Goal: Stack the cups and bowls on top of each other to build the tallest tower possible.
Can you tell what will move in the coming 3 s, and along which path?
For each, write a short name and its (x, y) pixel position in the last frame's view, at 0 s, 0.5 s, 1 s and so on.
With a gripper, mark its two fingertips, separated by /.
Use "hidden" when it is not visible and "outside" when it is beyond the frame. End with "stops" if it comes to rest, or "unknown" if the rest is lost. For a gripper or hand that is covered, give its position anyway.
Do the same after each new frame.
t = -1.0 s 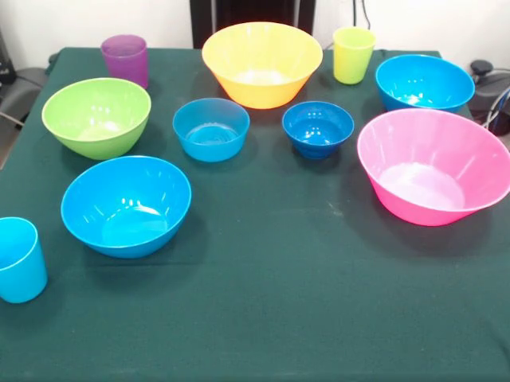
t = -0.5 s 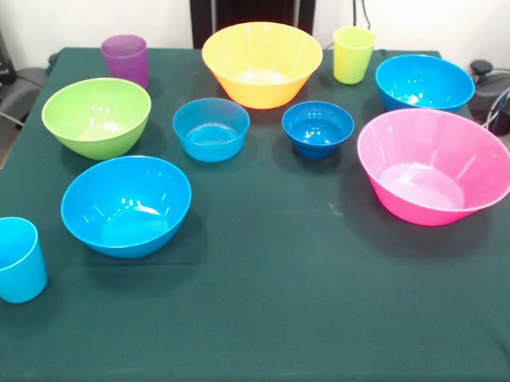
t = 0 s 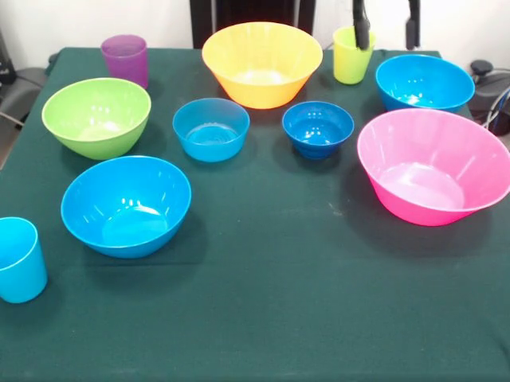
gripper: (411, 46)/(374, 46) (452, 91)/(414, 94) (485, 112)/(446, 118) (491, 123)/(453, 130) (508, 146)/(470, 151) outside/(502, 178) outside

